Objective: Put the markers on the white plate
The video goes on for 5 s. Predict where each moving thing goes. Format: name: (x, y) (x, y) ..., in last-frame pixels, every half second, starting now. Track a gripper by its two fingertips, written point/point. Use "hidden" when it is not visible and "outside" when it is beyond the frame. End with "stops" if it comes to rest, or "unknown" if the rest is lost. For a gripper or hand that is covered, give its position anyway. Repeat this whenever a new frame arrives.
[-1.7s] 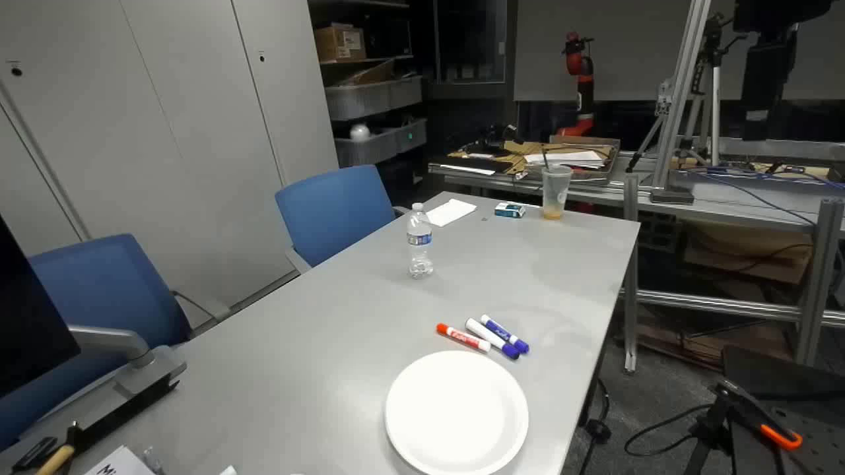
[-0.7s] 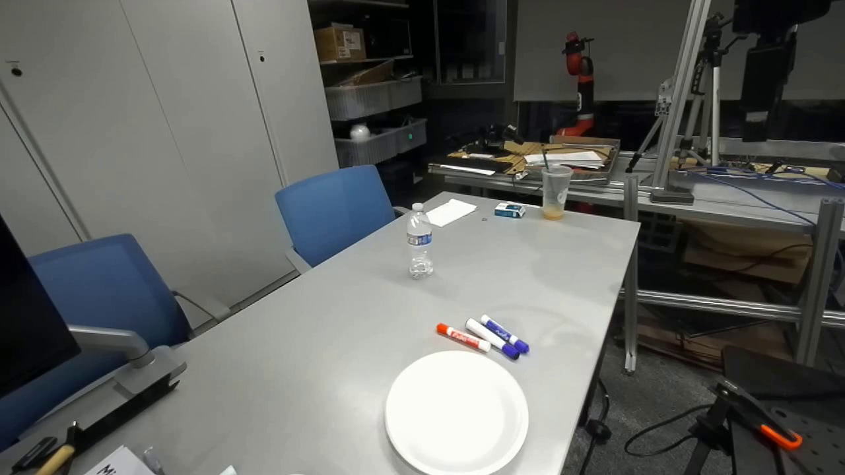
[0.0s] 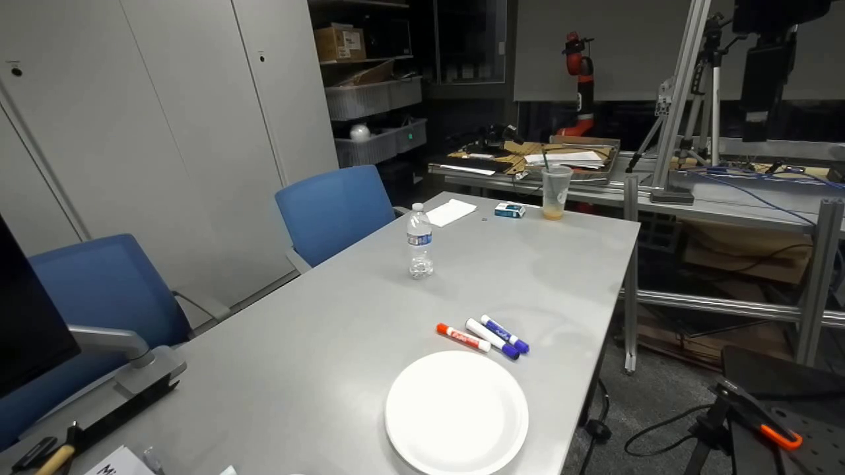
gripper: (768, 114)/(756, 137) (768, 114)/(755, 137) (765, 115)/(753, 138) (764, 116)/(753, 139) (754, 122)/(744, 142) (730, 135)/(717, 156) (729, 137)/(716, 159) (666, 152)/(640, 168) (625, 170)/(595, 185) (600, 186)/(569, 202) (544, 237)/(509, 257)

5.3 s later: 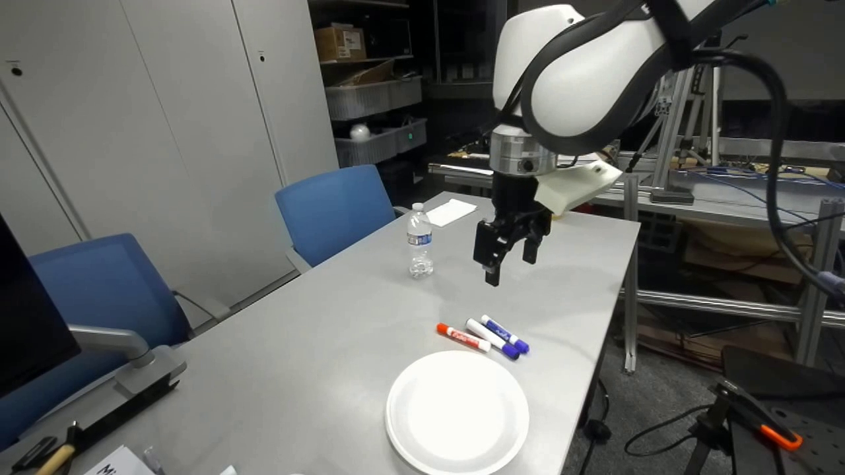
gripper: (528, 261)/(494, 282) (523, 273)/(490, 294) (525, 282)/(493, 304) (530, 309)/(499, 333) (523, 320)/(492, 345) (516, 320)/(485, 343) (510, 324)/(480, 345) (506, 330)/(475, 351) (496, 332)/(465, 351) (486, 334)/(465, 347) (477, 337)/(469, 342)

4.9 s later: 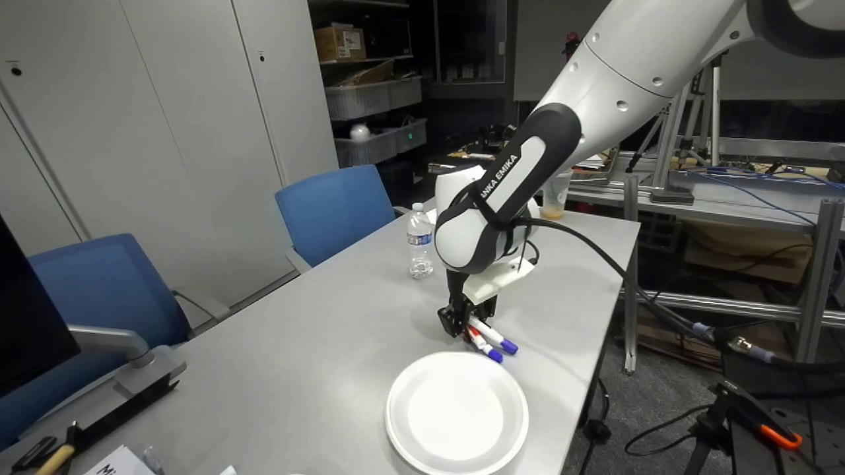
red marker: (470, 327) (469, 328) (458, 325) (443, 305) (444, 307) (449, 331) (445, 376) (436, 399) stops
blue marker: (478, 342) (477, 342) (466, 339) (450, 320) (451, 323) (459, 350) (461, 399) (456, 427) stops
purple marker: (492, 335) (500, 336) (503, 341) (508, 332) (515, 320) (523, 309) (532, 301) (543, 292) (553, 284) (564, 276) (573, 271)
white plate: (457, 412) (457, 412) (453, 413) (442, 416) stops
gripper: (477, 337)/(468, 342) (477, 337)/(468, 342) (467, 336)/(458, 341) (445, 313)/(435, 318) (442, 309)/(432, 313) (452, 337)/(442, 343) (453, 381)/(444, 389) (460, 381)/(437, 403) (473, 341)/(440, 368) (504, 300)/(474, 321) (525, 281)/(496, 299)

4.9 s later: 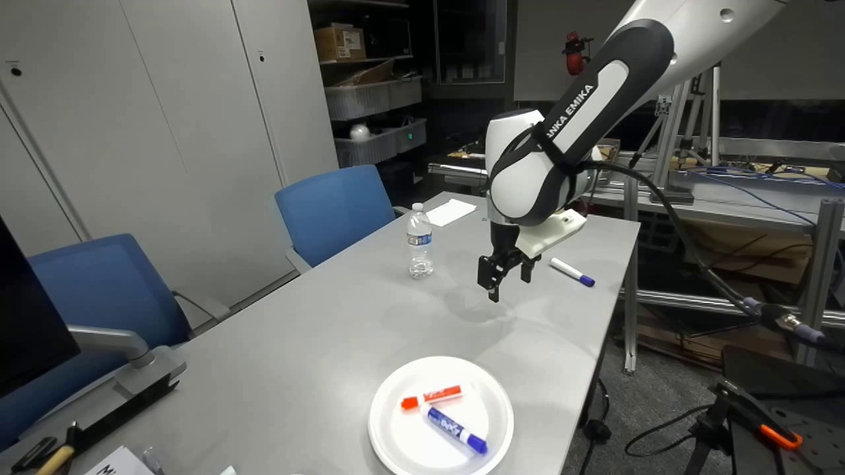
purple marker: (572, 272) (583, 268) (594, 264) (604, 261) (614, 258) (621, 256) (616, 257) stops
gripper: (525, 281)/(496, 299) (525, 281)/(496, 299) (512, 281)/(482, 298) (519, 267)/(487, 283) (530, 265)/(497, 280) (536, 257)/(505, 268) (545, 252)/(514, 260) stops

